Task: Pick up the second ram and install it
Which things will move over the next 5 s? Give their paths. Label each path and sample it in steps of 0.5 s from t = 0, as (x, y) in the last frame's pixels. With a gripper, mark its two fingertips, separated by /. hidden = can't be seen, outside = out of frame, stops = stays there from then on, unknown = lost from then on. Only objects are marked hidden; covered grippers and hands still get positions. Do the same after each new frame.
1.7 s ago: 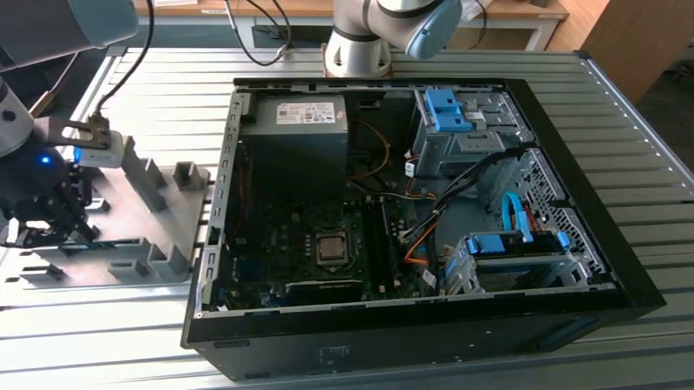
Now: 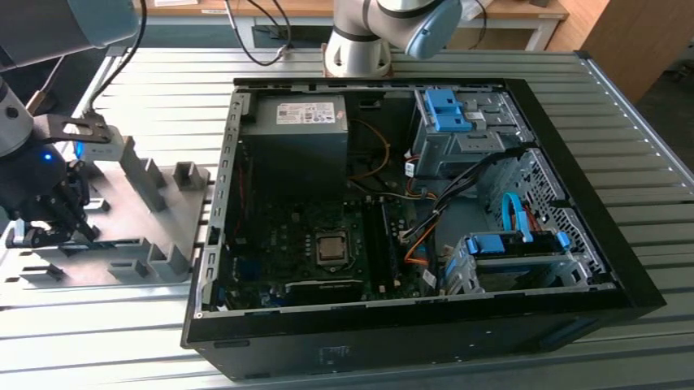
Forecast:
gripper: (85, 246)/(85, 246) (87, 242)/(87, 242) (88, 240)/(88, 240) (88, 240)/(88, 240) (88, 240)/(88, 240) (89, 237)/(87, 243) (91, 231)/(84, 249) stops

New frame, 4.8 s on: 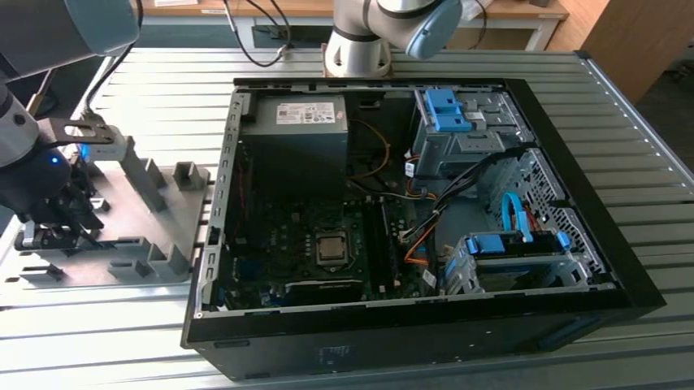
gripper: (94, 235)/(88, 252) (95, 236)/(89, 253) (96, 237)/(90, 254) (97, 238)/(92, 255) (98, 239)/(93, 256) (97, 241)/(92, 258) (98, 242)/(92, 259) (98, 242)/(93, 259) (98, 243)/(93, 259) (96, 249)/(95, 253) (96, 249)/(95, 252)

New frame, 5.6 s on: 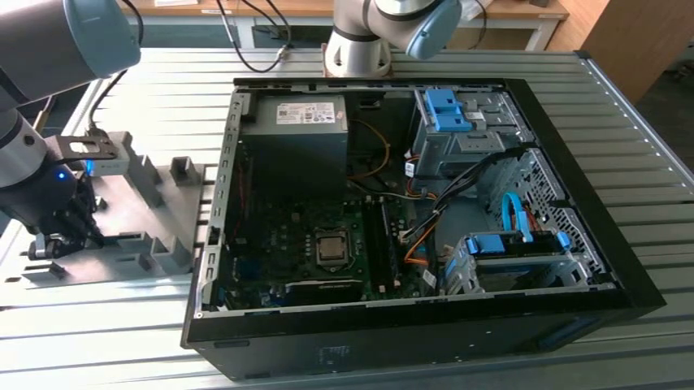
gripper: (96, 250)/(95, 252) (96, 249)/(95, 252) (94, 248)/(93, 251) (93, 246)/(92, 249) (91, 245)/(90, 247) (90, 243)/(89, 246) (89, 242)/(88, 245) (87, 241)/(87, 244) stops

